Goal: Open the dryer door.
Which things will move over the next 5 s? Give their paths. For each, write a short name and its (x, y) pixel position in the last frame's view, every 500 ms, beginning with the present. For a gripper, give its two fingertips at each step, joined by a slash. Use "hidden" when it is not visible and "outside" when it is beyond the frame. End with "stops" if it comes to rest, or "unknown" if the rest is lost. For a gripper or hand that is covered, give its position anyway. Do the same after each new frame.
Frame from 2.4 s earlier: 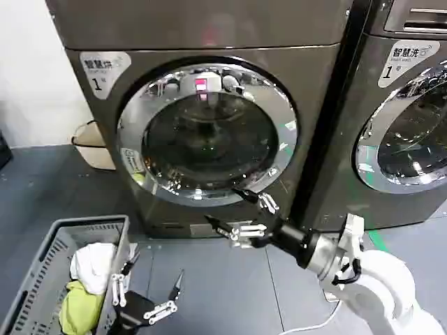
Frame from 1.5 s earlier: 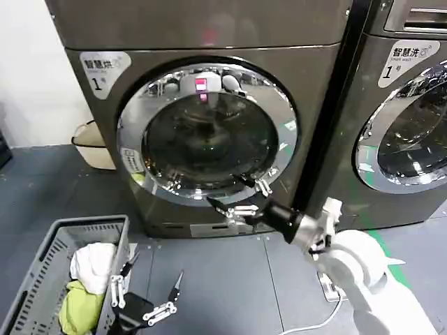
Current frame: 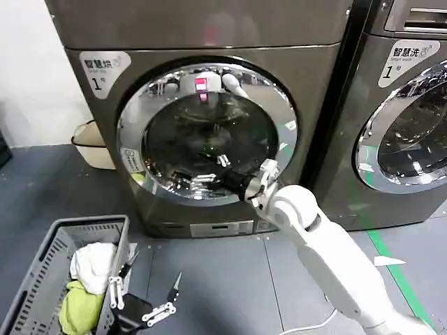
round chrome-rimmed glass dryer door: (207, 135) (207, 135) (207, 135) (207, 135) (207, 135) (207, 135) (206, 135) (205, 137) (203, 144) (204, 151) (207, 160)
left gripper: (138, 250)/(182, 271) (138, 249)/(181, 270) (138, 248)/(181, 269) (137, 247)/(180, 268) (137, 247)/(179, 267) (136, 246)/(179, 266) (136, 245)/(178, 264) (135, 244)/(177, 264) (117, 245)/(160, 264) (61, 254)/(109, 274) (55, 225)/(98, 249)
right gripper: (174, 172)/(199, 154) (161, 173)/(186, 154) (148, 173)/(173, 155) (137, 174)/(162, 154) (130, 174)/(155, 153) (122, 174)/(146, 152) (113, 177)/(140, 153) (106, 186)/(136, 159) (103, 200)/(135, 167) (110, 212)/(142, 177) (117, 234)/(151, 192)

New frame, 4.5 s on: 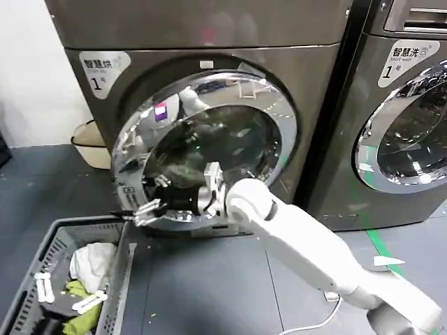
round chrome-rimmed glass dryer door: (204, 151) (207, 160) (209, 168) (212, 174) (216, 177) (218, 180) (226, 190) (238, 198) (268, 209) (327, 217) (373, 210)
left gripper: (61, 254)/(109, 274) (55, 225)/(98, 249) (64, 201)/(103, 231) (96, 185)/(131, 224) (122, 179)/(152, 222) (150, 179)/(173, 221) (178, 176)/(199, 218) (207, 176)/(227, 217) (239, 174)/(256, 215) (271, 172)/(288, 211) (298, 170)/(314, 207)
right gripper: (110, 212)/(142, 177) (117, 234)/(151, 192) (136, 247)/(167, 202) (169, 248)/(194, 204) (225, 227)/(250, 188) (320, 190)/(356, 171) (415, 185)/(446, 167) outside outside outside outside

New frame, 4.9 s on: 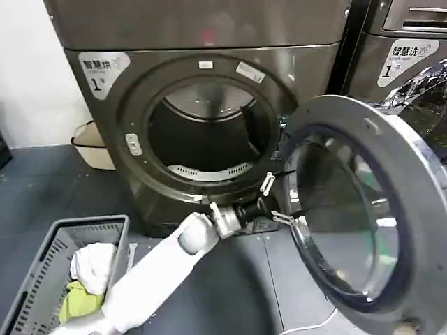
round chrome-rimmed glass dryer door: (372, 215) (378, 189) (383, 166) (383, 161) stops
left gripper: (296, 170)/(312, 208) (305, 167)/(321, 204) (308, 167)/(325, 204) (276, 182)/(295, 216) (195, 199)/(226, 225) (117, 220)/(154, 233) (68, 247)/(101, 244) (60, 280)/(91, 263) (54, 290)/(86, 267) (50, 290)/(83, 267) (48, 289)/(81, 265)

